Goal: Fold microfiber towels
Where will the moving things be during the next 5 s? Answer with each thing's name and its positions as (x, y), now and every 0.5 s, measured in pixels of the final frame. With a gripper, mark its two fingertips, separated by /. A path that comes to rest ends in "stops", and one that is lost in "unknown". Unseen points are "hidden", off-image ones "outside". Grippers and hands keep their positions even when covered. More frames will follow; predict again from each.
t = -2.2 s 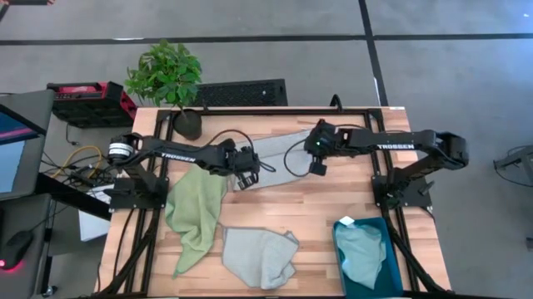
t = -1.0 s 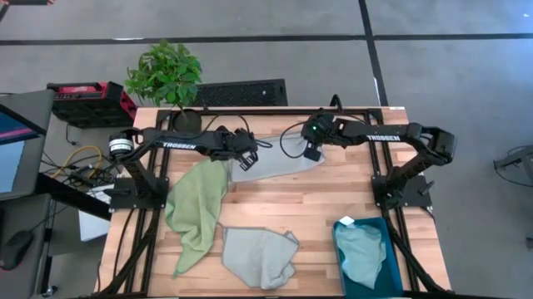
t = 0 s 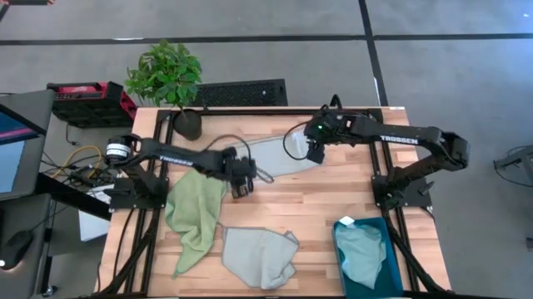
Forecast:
light grey microfiber towel: (274, 156) (274, 156) (273, 156) (274, 155) (279, 154) (285, 153) (290, 153) (294, 152) stops
robot's left gripper: (241, 170)/(243, 177) (239, 176)/(240, 183) (234, 175)/(237, 182) (238, 175)/(238, 175) (257, 160)/(257, 160) (272, 151)/(272, 151) (296, 139)/(296, 139) (310, 136)/(310, 136) (311, 135)/(311, 137) (314, 134)/(314, 142) (294, 134)/(294, 142)
robot's right gripper: (306, 143)/(310, 131) (304, 149)/(307, 138) (303, 151)/(306, 139) (308, 147)/(311, 135) (313, 147)/(316, 135) (313, 147)/(316, 135) (315, 146)/(318, 134) (317, 144)/(321, 132) (319, 143)/(322, 131) (319, 143)/(322, 131) (323, 150)/(325, 137)

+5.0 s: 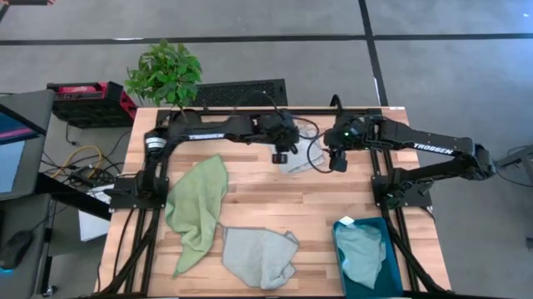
light grey microfiber towel: (298, 151) (298, 151) (298, 151) (298, 151) (298, 151) (298, 152) (305, 165) (325, 189) (345, 218) (351, 232) (354, 242)
robot's left gripper: (294, 134)/(294, 142) (267, 131)/(268, 140) (252, 134)/(252, 143) (251, 134)/(252, 143) (251, 134)/(252, 143) (249, 133)/(250, 143) (248, 134)/(249, 143) (248, 134)/(249, 143) (249, 137)/(249, 146) (251, 144)/(251, 153) (251, 144)/(251, 153)
robot's right gripper: (323, 150)/(325, 137) (312, 168)/(310, 156) (308, 171)/(307, 160) (305, 167)/(304, 156) (305, 172)/(303, 162) (305, 167)/(305, 161) (310, 174)/(310, 173) (334, 190)/(334, 190) (358, 220)/(358, 219) (368, 251)/(368, 250) (365, 275)/(366, 274)

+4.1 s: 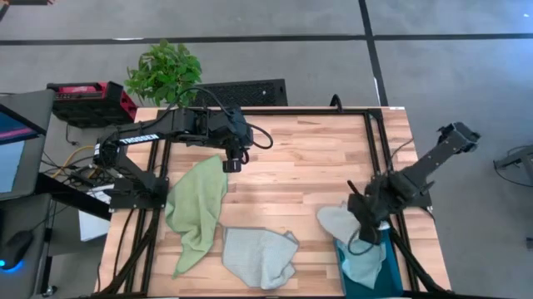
light grey microfiber towel: (349, 224) (352, 234) (355, 244) (357, 252) stops
green microfiber towel: (197, 208) (197, 208) (197, 208) (197, 208) (197, 208) (197, 208) (197, 207) (198, 207) (198, 206) (202, 203) (205, 200)
robot's left gripper: (249, 138)/(249, 147) (251, 144)/(251, 153) (251, 144)/(251, 153) (251, 144)/(251, 153) (246, 146)/(246, 155) (225, 153)/(228, 161) (215, 163)/(218, 170) (218, 168)/(221, 174) (219, 166)/(223, 171) (236, 157)/(239, 163) (229, 153)/(231, 160)
robot's right gripper: (362, 225)/(363, 224) (367, 257)/(367, 256) (367, 274)/(367, 272) (369, 276)/(370, 271) (368, 280)/(372, 267) (351, 257)/(351, 244) (336, 235)/(334, 222) (323, 215)/(323, 201) (320, 206)/(319, 192) stops

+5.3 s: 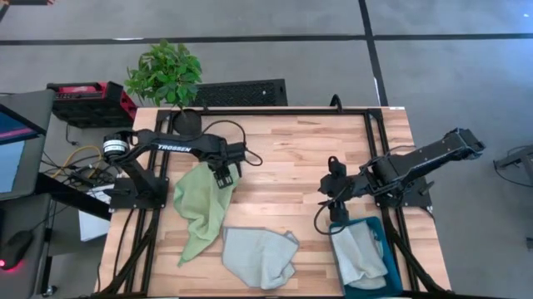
green microfiber towel: (205, 200) (209, 197) (212, 194) (219, 189) (222, 187) stops
robot's left gripper: (220, 165)/(222, 172) (226, 168)/(228, 174) (238, 162)/(240, 168) (251, 150)/(253, 157) (213, 159)/(217, 165) (197, 174)/(203, 180) (192, 177)/(198, 182) (188, 175)/(193, 180) (187, 171)/(192, 176) (192, 175)/(192, 175) (201, 160)/(201, 160)
robot's right gripper: (319, 204)/(319, 190) (319, 204)/(319, 190) (318, 204)/(318, 191) (318, 204)/(318, 191) (315, 196)/(315, 182) (313, 193)/(313, 180) (312, 193)/(313, 179) (312, 193)/(313, 179) (311, 193)/(312, 179) (310, 193)/(310, 179) (287, 171)/(288, 159)

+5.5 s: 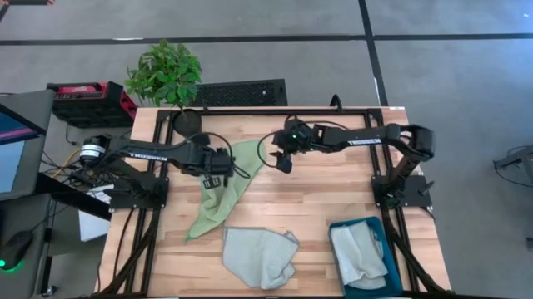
green microfiber towel: (224, 185) (224, 185) (224, 185) (222, 184) (221, 184) (222, 177) (227, 172) (231, 168) (235, 164) (253, 142) (267, 117)
robot's left gripper: (212, 158)/(212, 158) (230, 161)/(230, 161) (236, 167)/(236, 167) (231, 160)/(231, 160) (226, 152)/(226, 152) (220, 140)/(220, 140) (212, 133)/(212, 133) (212, 133)/(212, 133) (212, 136)/(212, 136) (214, 118)/(214, 118) (222, 78)/(222, 78)
robot's right gripper: (270, 155)/(272, 144) (254, 163)/(252, 151) (242, 169)/(238, 156) (248, 177)/(242, 166) (254, 176)/(248, 166) (259, 173)/(255, 162) (261, 167)/(258, 158) (261, 158)/(261, 157) (281, 136)/(281, 136) (305, 117)/(305, 117) (317, 83)/(317, 83)

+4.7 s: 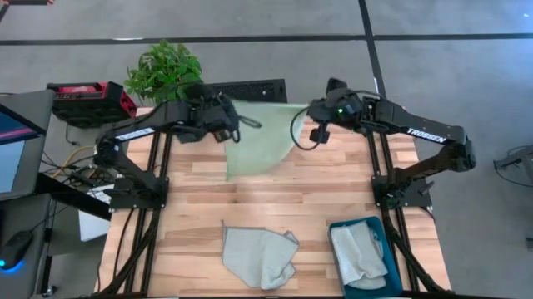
green microfiber towel: (258, 133) (273, 106) (273, 129) (274, 152) (274, 165) (273, 163) (272, 162) stops
robot's left gripper: (217, 103)/(217, 103) (224, 88)/(224, 88) (225, 142)/(225, 142) (233, 191)/(233, 191) (233, 168)/(233, 168) (229, 158)/(229, 158) (228, 152)/(228, 152) (227, 146)/(228, 147) (225, 138)/(228, 143) (232, 180)/(233, 186) (238, 184)/(238, 190)
robot's right gripper: (310, 106)/(310, 105) (319, 93)/(320, 93) (318, 148)/(318, 148) (321, 188)/(321, 188) (318, 172)/(318, 171) (314, 154)/(314, 154) (308, 146)/(308, 145) (308, 139)/(309, 136) (307, 140)/(311, 130) (307, 145)/(311, 134) (304, 157)/(306, 145)

